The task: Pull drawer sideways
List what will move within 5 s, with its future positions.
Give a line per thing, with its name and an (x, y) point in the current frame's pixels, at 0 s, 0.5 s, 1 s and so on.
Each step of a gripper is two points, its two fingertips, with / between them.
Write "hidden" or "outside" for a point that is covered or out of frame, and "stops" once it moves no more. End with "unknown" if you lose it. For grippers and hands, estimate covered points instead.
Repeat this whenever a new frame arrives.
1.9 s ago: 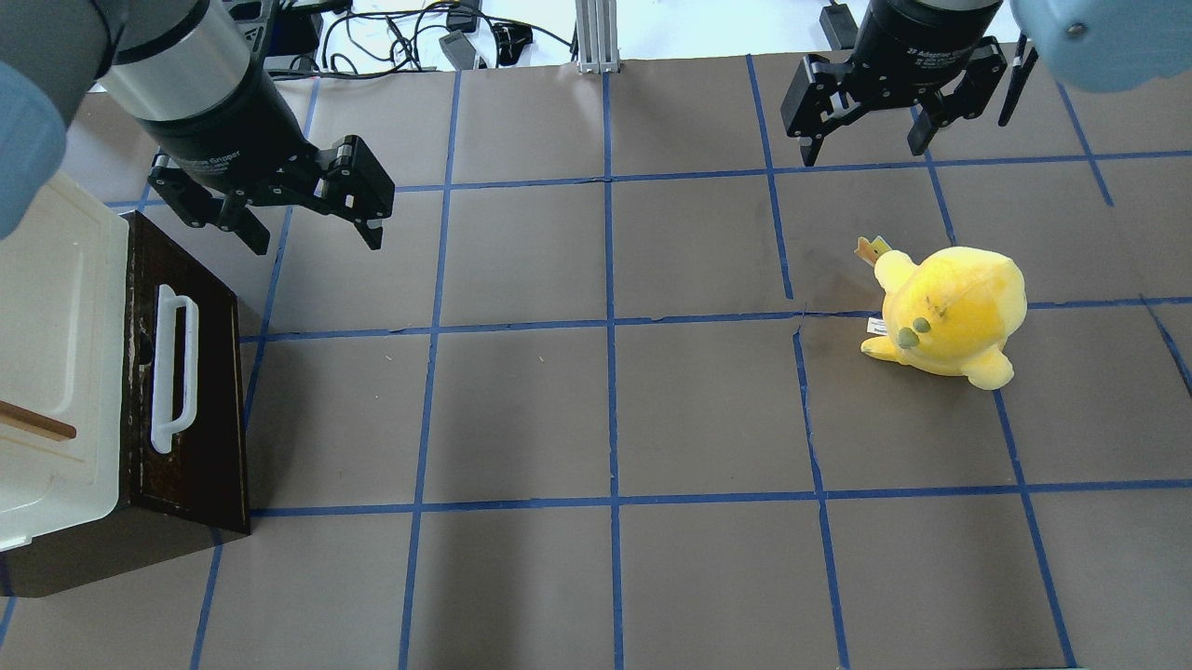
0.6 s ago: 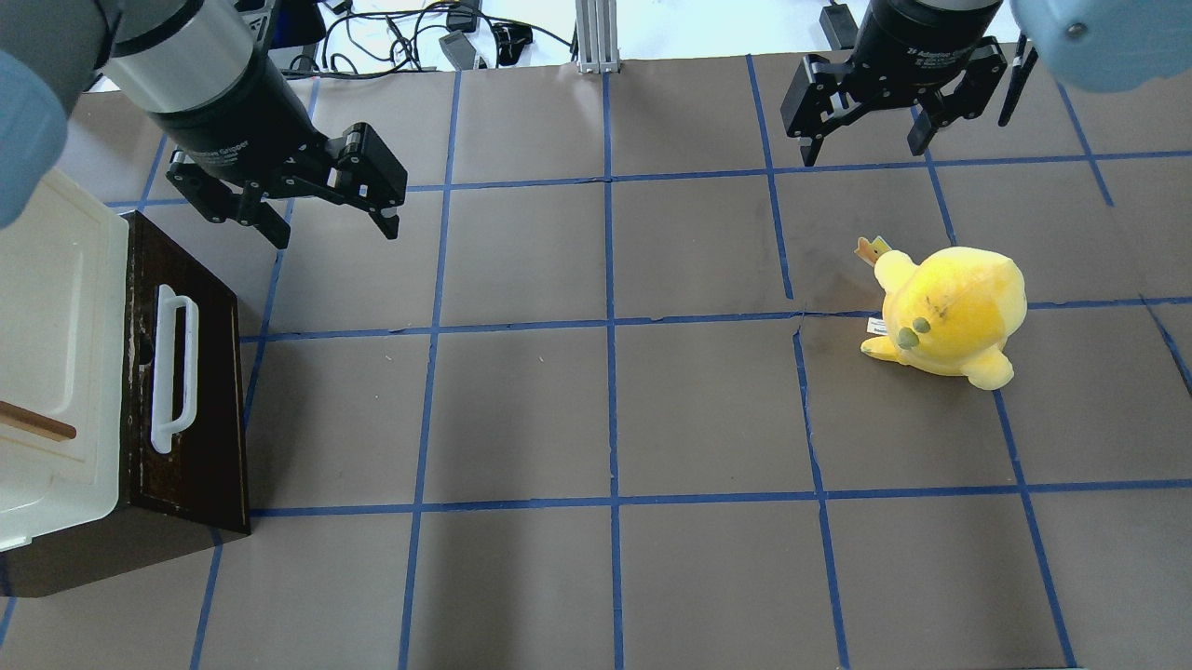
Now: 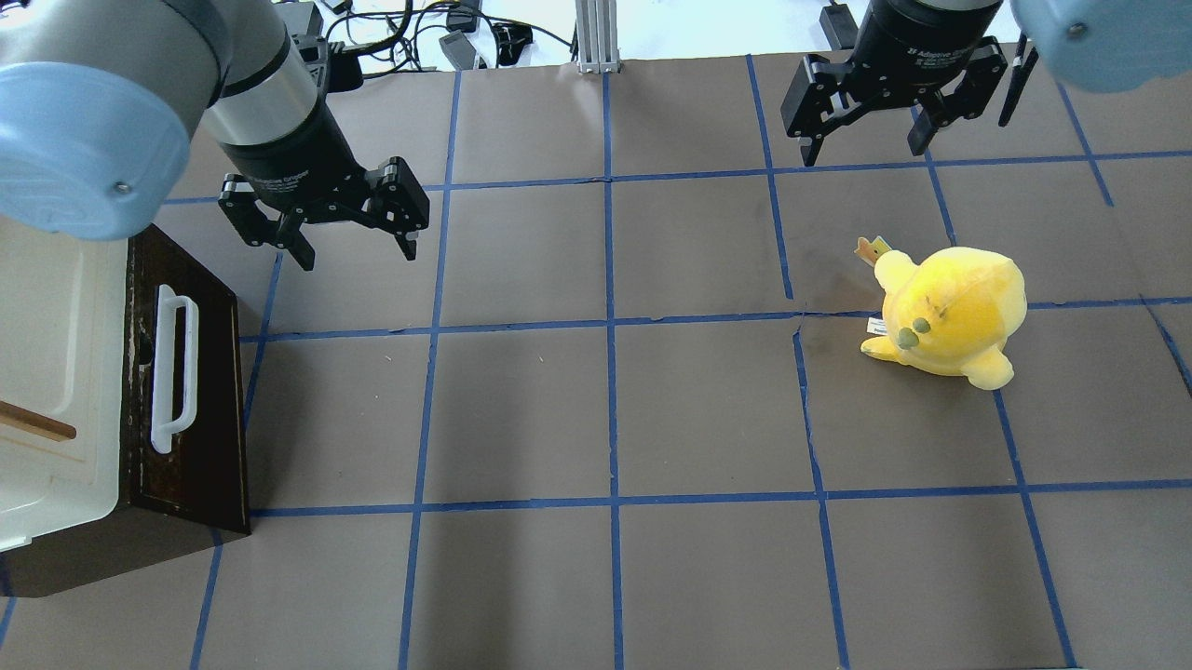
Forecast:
wooden drawer with white handle: (101, 372) (101, 372) (101, 372) (101, 372) (101, 372) (101, 372) (101, 372) (101, 372) (106, 372) (120, 370) (134, 369)
robot's left gripper: (314, 264)/(407, 254) (310, 296)/(399, 303) (257, 328)/(338, 354) (211, 333)/(283, 371) (193, 320)/(256, 363) (177, 315)/(236, 362) (161, 333)/(204, 369) (174, 352)/(190, 364) (176, 349)/(191, 361) (185, 345)/(199, 357) (208, 338)/(222, 350)

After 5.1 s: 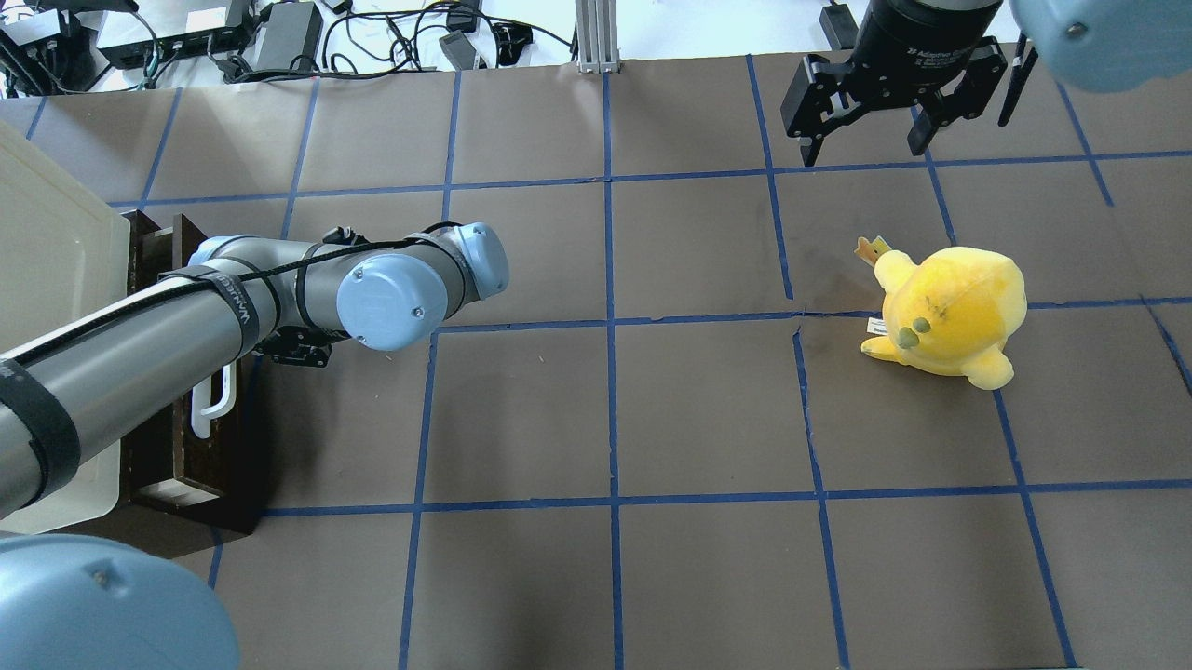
wooden drawer with white handle: (138, 369) (150, 367) (159, 367) (164, 365) (175, 364) (187, 362) (198, 361) (205, 361) stops
robot's left gripper: (212, 336)/(226, 349) (224, 333)/(238, 346) (234, 332)/(247, 344) (242, 332)/(256, 344) (253, 329)/(267, 341) (266, 324)/(279, 337) (278, 323)/(290, 336) (284, 323)/(296, 336) (282, 308)/(323, 348) (344, 279)/(415, 321) (358, 247)/(446, 268)

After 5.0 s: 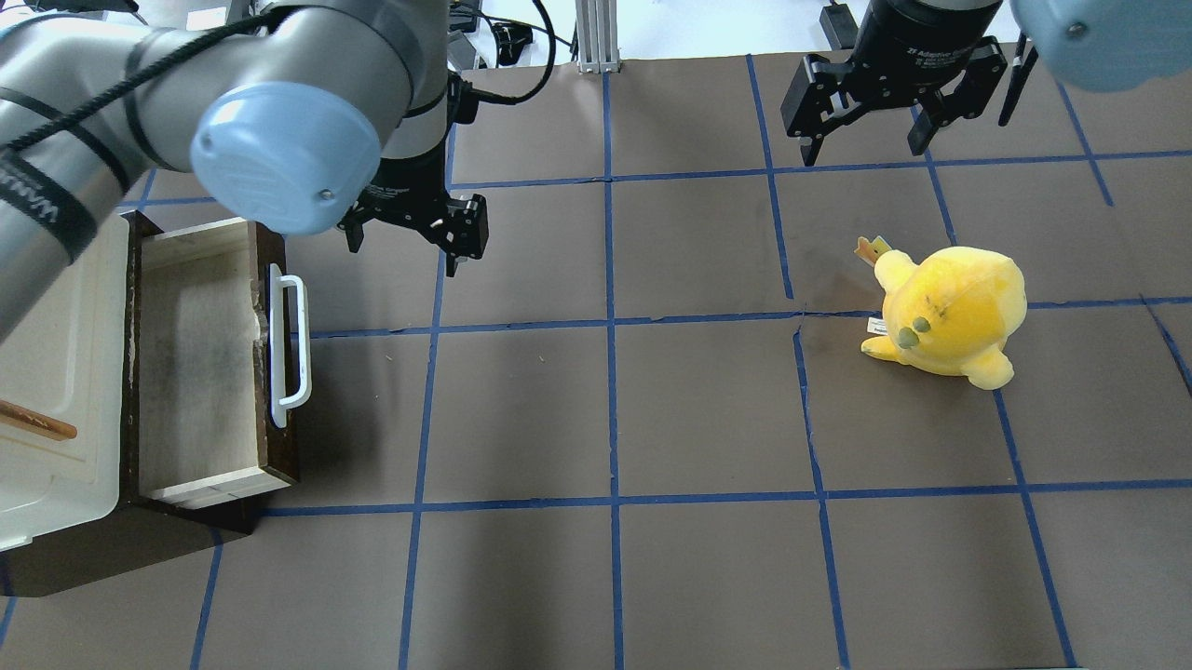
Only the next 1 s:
robot's left gripper: (360, 248)/(447, 270) (316, 267)/(416, 274) (311, 265)/(412, 263)

